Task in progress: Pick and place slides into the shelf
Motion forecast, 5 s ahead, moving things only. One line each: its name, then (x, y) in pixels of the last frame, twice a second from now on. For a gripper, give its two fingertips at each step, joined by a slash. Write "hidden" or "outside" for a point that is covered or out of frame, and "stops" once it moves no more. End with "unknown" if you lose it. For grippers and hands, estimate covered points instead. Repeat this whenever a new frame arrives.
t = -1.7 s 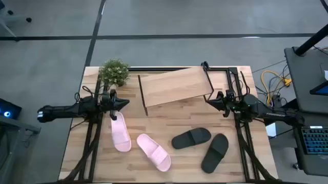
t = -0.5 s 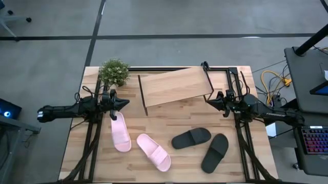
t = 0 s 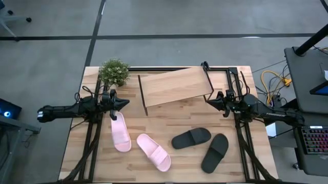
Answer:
robot's left gripper: (130, 102)/(130, 102) (130, 102)/(130, 102) (130, 102)/(130, 102) (130, 102)/(130, 102) (129, 99)/(129, 99) (123, 89)/(122, 92) (124, 86)/(124, 88) (127, 88)/(126, 90) (128, 88)/(127, 91) (129, 90)/(130, 92) (131, 91)/(132, 93)
robot's right gripper: (207, 102)/(207, 102) (207, 102)/(207, 102) (207, 100)/(207, 100) (208, 100)/(208, 100) (211, 95)/(211, 94) (228, 96)/(222, 92) (221, 101)/(219, 98) (220, 107)/(220, 105) (216, 123)/(217, 121) (212, 144)/(214, 139) (212, 151)/(216, 144)

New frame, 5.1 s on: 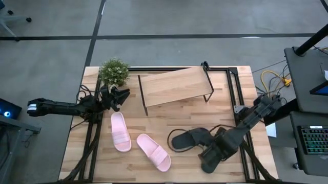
black slide sandal: (215, 153) (215, 153) (215, 153) (215, 153) (215, 153) (215, 153) (215, 153) (214, 154) (212, 154) (209, 156) (207, 155)
robot's right gripper: (210, 152)/(214, 145) (211, 156)/(216, 149) (214, 158)/(218, 154) (214, 154)/(219, 148) (216, 150)/(220, 144) (216, 149)/(221, 143) (218, 149)/(221, 146) (220, 147)/(221, 147) (218, 147)/(218, 147) (213, 147)/(213, 147) (210, 145)/(210, 145)

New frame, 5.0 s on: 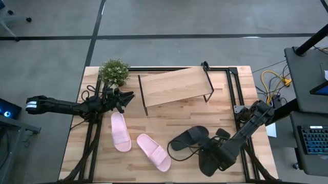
black slide sandal: (207, 155) (194, 139) (187, 118) (191, 93) (194, 81) (194, 78) (193, 76) (193, 74) (194, 77) stops
robot's right gripper: (210, 145)/(210, 145) (195, 133)/(195, 133) (188, 106)/(188, 106) (193, 82)/(193, 82) (196, 71)/(196, 71) (194, 70)/(194, 70) (196, 68)/(196, 68) (193, 65)/(193, 65) (193, 69)/(193, 69) stops

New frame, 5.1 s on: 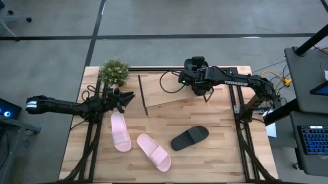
robot's right gripper: (195, 69)/(195, 69) (198, 70)/(198, 70) (197, 71)/(197, 71) (197, 72)/(197, 72) (197, 73)/(197, 73) (196, 72)/(196, 72) (196, 74)/(196, 73) (196, 75)/(197, 71) (199, 78)/(200, 73) (201, 78)/(203, 73) (198, 87)/(200, 82)

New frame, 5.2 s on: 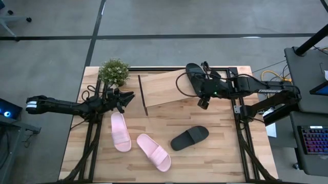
robot's right gripper: (195, 92)/(198, 87) (193, 96)/(194, 92) (195, 102)/(196, 100) (196, 109)/(197, 106) (199, 120)/(199, 117) (199, 124)/(199, 122) (202, 124)/(203, 122) (202, 126)/(205, 124) (201, 127)/(205, 125) (197, 130)/(201, 127) (195, 132)/(200, 129)

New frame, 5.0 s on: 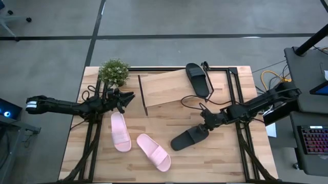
black slide sandal: (190, 138) (190, 138) (190, 138) (190, 138) (190, 138) (190, 138) (189, 138) (187, 133) (186, 129) (187, 125) (193, 113)
robot's right gripper: (195, 132)/(200, 129) (193, 134)/(197, 131) (193, 134)/(197, 131) (194, 135)/(197, 132) (195, 135)/(197, 133) (196, 134)/(196, 134) (196, 135)/(196, 135) (196, 131)/(196, 131) (195, 127)/(195, 127) (197, 122)/(197, 122) (203, 111)/(203, 111)

